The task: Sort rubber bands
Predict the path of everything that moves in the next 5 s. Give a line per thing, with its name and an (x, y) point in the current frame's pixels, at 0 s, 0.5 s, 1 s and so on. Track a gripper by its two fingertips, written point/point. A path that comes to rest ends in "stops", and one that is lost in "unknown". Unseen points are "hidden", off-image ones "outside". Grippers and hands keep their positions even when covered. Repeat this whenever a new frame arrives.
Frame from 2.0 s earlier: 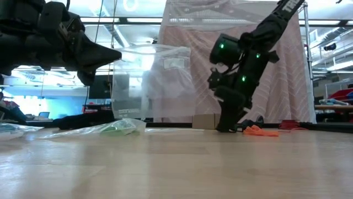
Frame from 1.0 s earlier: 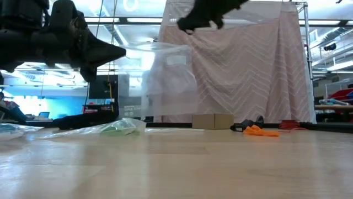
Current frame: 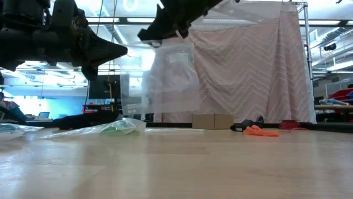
clear plastic zip bag: (159, 78) (154, 79) (151, 79) (155, 78) (157, 75) (158, 73) (158, 73) (158, 73) (158, 71) (160, 68) (155, 69)
black rubber band: (150, 39) (157, 50) (159, 59) (159, 74) (161, 73) (161, 72) (162, 71) (162, 71) (162, 70) (164, 66) (159, 70)
black rubber band: (248, 124) (248, 124) (248, 124) (248, 124) (248, 124) (248, 124) (240, 114) (212, 69) (180, 24) (162, 26) (159, 29)
robot's left gripper: (127, 51)/(127, 51) (127, 48)/(127, 48) (127, 48)/(127, 48) (127, 48)/(127, 48) (127, 45)/(126, 45) (126, 44)/(126, 44) (126, 44)/(126, 44) (126, 44)/(126, 44) (126, 44)/(126, 44) (128, 38)/(128, 38) (128, 38)/(128, 38)
robot's right gripper: (143, 40)/(143, 40) (152, 54)/(152, 54) (149, 52)/(153, 54) (177, 29)/(180, 30) (235, 89)/(240, 87) (246, 118)/(253, 116) (249, 124)/(250, 123) (215, 77)/(215, 77) (178, 8)/(178, 8) (157, 23)/(157, 23) (159, 31)/(159, 31)

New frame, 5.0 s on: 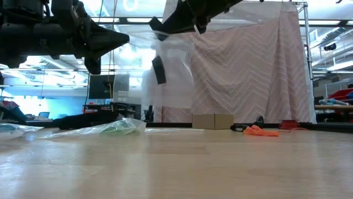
clear plastic zip bag: (155, 69) (154, 70) (151, 71) (150, 71) (162, 48) (179, 11) (168, 41) (165, 40) (166, 44) (166, 49) (165, 53)
black rubber band: (159, 70) (158, 70) (152, 74) (153, 75) (166, 48) (181, 3) (172, 44) (170, 45) (171, 50) (171, 55) (169, 59)
black rubber band: (159, 29) (158, 28) (161, 36) (161, 46) hidden hidden (159, 28) (158, 26) (159, 30) (159, 35) (159, 39)
black rubber band: (256, 125) (256, 125) (256, 125) (256, 125) (256, 125) (256, 125) (256, 125) (256, 125) (235, 89) (214, 54) (194, 26)
robot's left gripper: (128, 38)/(128, 38) (128, 38)/(128, 38) (128, 37)/(128, 37) (128, 37)/(128, 37) (128, 32)/(128, 32) outside (134, 15)/(134, 15) (133, 11)/(133, 11) (134, 12)/(133, 12) (134, 16)/(134, 15) (136, 23)/(136, 23)
robot's right gripper: (159, 31)/(159, 31) (160, 28)/(160, 28) (163, 36)/(163, 36) (166, 41)/(167, 44) (184, 25)/(187, 29) (234, 82)/(237, 80) (245, 104)/(250, 101) (253, 120)/(258, 118) (259, 128)/(260, 127) (232, 94)/(232, 94) (189, 20)/(189, 20)

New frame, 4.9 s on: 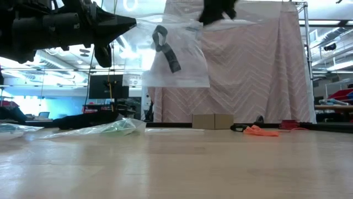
clear plastic zip bag: (166, 53) (161, 55) (155, 58) (151, 60) (149, 61) (157, 45) (165, 22) (164, 19) (161, 23) (162, 29) (163, 36)
black rubber band: (171, 59) (163, 63) (155, 66) (148, 71) (144, 76) (160, 62) (173, 39) (171, 38) (167, 43) (168, 48) (169, 56)
black rubber band: (160, 38) (155, 43) (151, 48) (148, 53) (151, 61) (166, 53) (178, 28) (177, 27) (174, 31) (175, 36) (176, 44)
black rubber band: (197, 25) (184, 26) (172, 26) (162, 28) (163, 34) (168, 31) (173, 11) (172, 9) (171, 13) (171, 18) (172, 26)
black rubber band: (239, 128) (239, 128) (239, 128) (239, 128) (239, 128) (239, 128) (239, 128) (239, 128) (237, 122) (219, 72) (188, 1)
robot's left gripper: (136, 22)/(135, 22) (136, 24)/(136, 23) (136, 24)/(136, 23) (136, 23)/(136, 23) (136, 23)/(136, 23) (134, 14)/(134, 14) outside outside outside outside (139, 1)/(139, 1)
robot's right gripper: (196, 29)/(196, 29) (176, 0)/(176, 0) (165, 21)/(165, 21) (173, 31)/(173, 31) (174, 31)/(174, 33) (177, 23)/(179, 28) (231, 77)/(235, 76) (236, 117)/(243, 116) (237, 132)/(241, 132) (219, 78)/(219, 78) (184, 8)/(184, 8)

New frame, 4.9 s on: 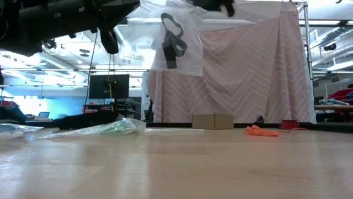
clear plastic zip bag: (163, 36) (163, 36) (158, 39) (153, 41) (149, 40) (148, 42) (152, 33) (157, 19) (160, 8) (160, 6) (159, 4)
black rubber band: (169, 56) (170, 56) (160, 59) (150, 61) (145, 59) (143, 62) (150, 53) (161, 38) (166, 26) (166, 22) (165, 19)
black rubber band: (176, 44) (176, 44) (168, 48) (160, 52) (156, 51) (155, 54) (161, 45) (170, 30) (174, 19) stops
black rubber band: (172, 26) (173, 26) (167, 29) (163, 32) (161, 30) (160, 34) (164, 26) (171, 12) (174, 3) stops
black rubber band: (191, 1) (172, 2) (169, 4) (171, 8) (171, 8) (167, 13) (166, 10) (167, 4) (167, 0) hidden hidden
robot's left gripper: (139, 1)/(139, 1) (139, 2)/(139, 2) (139, 2)/(139, 2) (140, 2)/(139, 2) (140, 2)/(139, 2) (140, 3)/(140, 3) (140, 5)/(140, 5) outside outside outside outside
robot's right gripper: (191, 10)/(191, 10) outside (161, 3)/(161, 3) (167, 9)/(167, 9) (167, 10)/(167, 12) (165, 8)/(167, 16) outside outside outside outside outside

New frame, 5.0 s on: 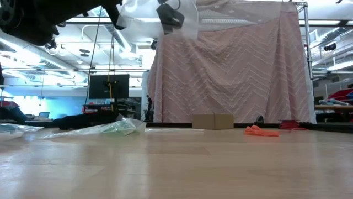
clear plastic zip bag: (159, 4) (158, 4) (159, 7) (160, 8) (160, 9) (160, 9) (159, 10) (161, 10) (163, 12) stops
black rubber band: (165, 19) (164, 19) (165, 24) (165, 26) (166, 27) (167, 27) (166, 28) (168, 28) (172, 31) (170, 31) (169, 31)
black rubber band: (174, 17) (173, 15) (174, 20) (175, 23) (175, 24) (176, 24) (175, 26) (176, 26) (179, 28) stops
black rubber band: (172, 1) (172, 0) (173, 4) (173, 6) (173, 7) (174, 8) (173, 9) (174, 9) (177, 13) stops
black rubber band: hidden hidden (167, 0) (167, 1) (168, 2) (168, 2) (168, 3) (169, 3) (172, 6) stops
robot's right gripper: outside outside outside outside outside outside outside outside outside/(181, 2) outside outside

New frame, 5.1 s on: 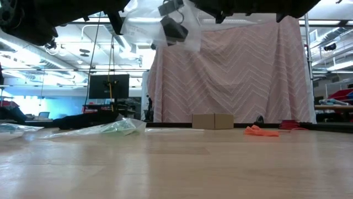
clear plastic zip bag: (162, 13) (170, 27) (178, 38) (178, 42) (178, 47) (168, 57) (163, 51) hidden hidden hidden hidden
black rubber band: (169, 32) (177, 46) (186, 60) (182, 64) (177, 69) (161, 77) (159, 75) hidden hidden hidden hidden
black rubber band: (178, 30) (182, 45) (190, 57) (186, 61) (182, 65) (166, 77) (158, 72) hidden hidden hidden hidden
black rubber band: (175, 15) (179, 29) (184, 41) (181, 47) (178, 52) (167, 63) (159, 55) hidden hidden hidden hidden
black rubber band: (171, 7) (174, 19) (180, 32) (177, 38) (175, 43) (168, 55) (160, 44) hidden hidden hidden hidden
robot's left gripper: outside outside (156, 27)/(156, 25) (155, 19)/(155, 18) (154, 24)/(154, 24) (150, 31)/(150, 31) (155, 18)/(155, 18) outside outside outside outside
robot's right gripper: outside (190, 10)/(190, 10) (194, 12)/(194, 12) (196, 22)/(196, 22) (196, 22)/(196, 22) (200, 33)/(201, 35) (208, 50)/(209, 49) (208, 25)/(207, 29) outside outside outside

